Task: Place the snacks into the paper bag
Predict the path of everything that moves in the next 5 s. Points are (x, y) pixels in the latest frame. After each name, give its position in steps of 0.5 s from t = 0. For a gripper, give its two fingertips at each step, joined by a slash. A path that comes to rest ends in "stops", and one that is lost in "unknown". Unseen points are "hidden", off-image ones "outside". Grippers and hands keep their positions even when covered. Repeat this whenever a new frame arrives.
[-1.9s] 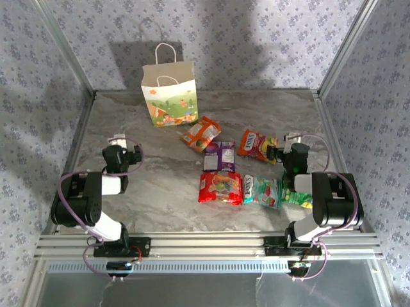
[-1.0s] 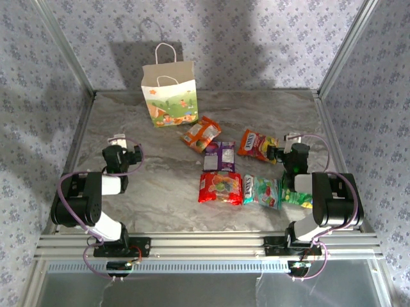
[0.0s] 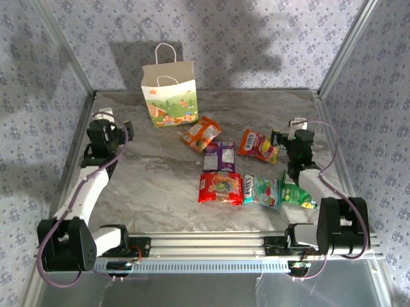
printed paper bag with handles: (170, 94) (170, 94) (170, 94) (169, 95) (167, 97) (163, 104) (157, 119) (151, 134) stops
robot's left gripper: (100, 128)/(125, 124) (110, 109)/(136, 110) (130, 93)/(150, 96) (145, 77)/(160, 82) (152, 78)/(153, 79) (140, 83)/(140, 83) (130, 99)/(130, 99) (138, 117)/(138, 117) (154, 129)/(154, 129) (156, 131)/(158, 131) (146, 128)/(158, 131)
robot's right gripper: (278, 131)/(301, 132) (264, 123)/(288, 121) (260, 125)/(284, 121) (261, 129)/(286, 124) (262, 129)/(287, 125) (260, 130)/(285, 125) (257, 132)/(282, 126) (257, 133)/(282, 128) stops

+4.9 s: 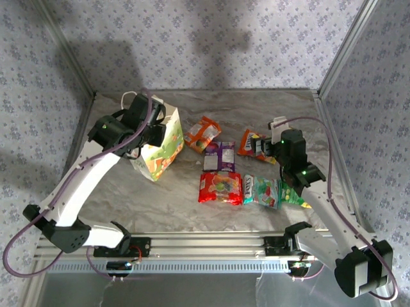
printed paper bag with handles: (152, 137) (152, 137) (152, 137) (152, 137) (152, 137) (152, 137) (153, 138) (159, 146) (165, 153) (164, 154) (161, 154)
robot's left gripper: (148, 128)/(159, 131) (131, 128)/(146, 132) (108, 125)/(125, 126) (113, 121)/(128, 122) (121, 118)/(134, 120) (126, 118)/(132, 119) (129, 123)/(132, 124) (136, 130)/(137, 130) (143, 144)/(144, 144) (144, 147)/(145, 147) (139, 149)/(141, 149)
robot's right gripper: (256, 136)/(280, 131) (252, 134)/(277, 128) (234, 130)/(256, 118) (229, 126)/(250, 114) (230, 121)/(252, 110) (242, 115)/(265, 109) (243, 118)/(266, 111) (246, 122)/(269, 115) (247, 125)/(270, 118) (247, 128)/(270, 121) (246, 129)/(269, 122)

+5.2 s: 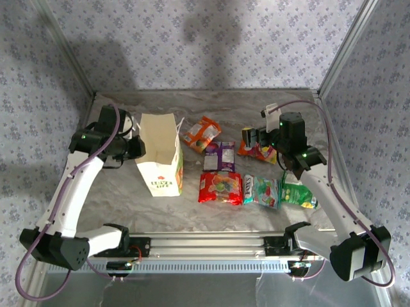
robot's right gripper: (246, 129)/(269, 122) (245, 132)/(268, 126) (239, 136)/(260, 129) (238, 144)/(260, 137) (224, 174)/(242, 160) (223, 194)/(240, 176) (222, 199)/(237, 178) (220, 203)/(232, 181) (217, 200)/(228, 179) (220, 198)/(226, 184) (222, 193)/(224, 187)

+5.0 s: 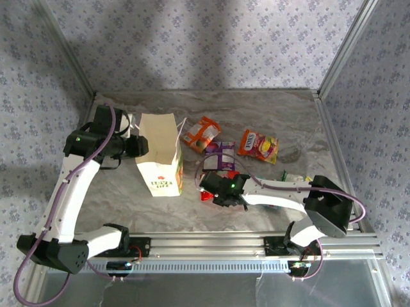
red snack packet: (221, 187) (224, 187) (225, 186) (224, 181) (223, 173) (222, 166) (216, 155) (209, 144) (187, 134) (166, 125) (156, 121)
robot's left gripper: (134, 149)/(145, 148) (134, 147)/(146, 145) (134, 143)/(146, 141) (135, 142)/(146, 140) (134, 142)/(146, 140) (129, 140)/(141, 137) (128, 137)/(139, 134) (126, 134)/(137, 131) (125, 132)/(136, 130) (124, 129)/(132, 127) (126, 133)/(128, 132)
robot's right gripper: (222, 193)/(224, 187) (226, 189)/(228, 186) (226, 187)/(227, 185) (227, 182)/(229, 180) (227, 176)/(228, 175) (227, 165)/(228, 164) (227, 155)/(227, 155) (218, 144)/(218, 144) (194, 135)/(195, 134) (173, 123)/(173, 123) (162, 121)/(162, 121)

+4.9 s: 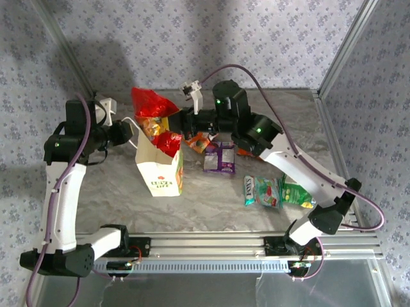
red snack packet: (157, 121) (154, 122) (154, 127) (156, 135) (158, 138) (158, 135) (159, 132) (161, 132) (162, 135) (161, 138) (160, 140)
robot's left gripper: (126, 131)/(130, 130) (128, 136)/(128, 136) (127, 137)/(127, 137) (128, 140)/(128, 140) (127, 141)/(128, 141) (128, 143)/(128, 143) stops
robot's right gripper: (163, 120)/(164, 120) (159, 120)/(159, 120) (157, 126)/(158, 126) (158, 131)/(159, 131) (163, 136)/(164, 136) (163, 135)/(164, 135) (162, 128)/(163, 128) (164, 131)/(165, 130) (165, 133)/(166, 133) (165, 135)/(165, 135) (162, 138)/(163, 138)

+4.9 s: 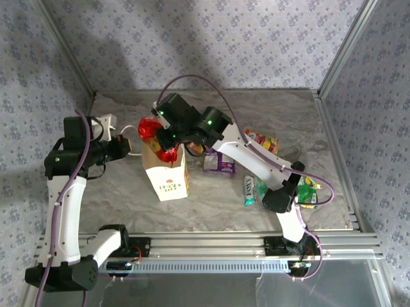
red snack packet: (158, 140) (167, 139) (168, 139) (167, 143) (161, 168) (160, 168) (160, 168) (160, 168) (161, 168) (161, 167) (161, 163)
robot's left gripper: (129, 145)/(129, 145) (129, 145)/(129, 145) (129, 145)/(129, 145) (129, 145)/(129, 145) (130, 145)/(130, 145) (129, 144)/(130, 144) (124, 148)/(133, 144) (135, 159)/(149, 156) (141, 159)/(147, 158) (143, 158)/(144, 158) (145, 146)/(146, 146)
robot's right gripper: (161, 138)/(162, 137) (169, 136)/(170, 136) (171, 137)/(171, 137) (168, 139)/(172, 138) (161, 134)/(170, 131) (185, 117)/(200, 113) (220, 118)/(234, 118) (232, 118)/(245, 119) (236, 119)/(248, 121) (243, 121)/(256, 123) (246, 120)/(259, 123)

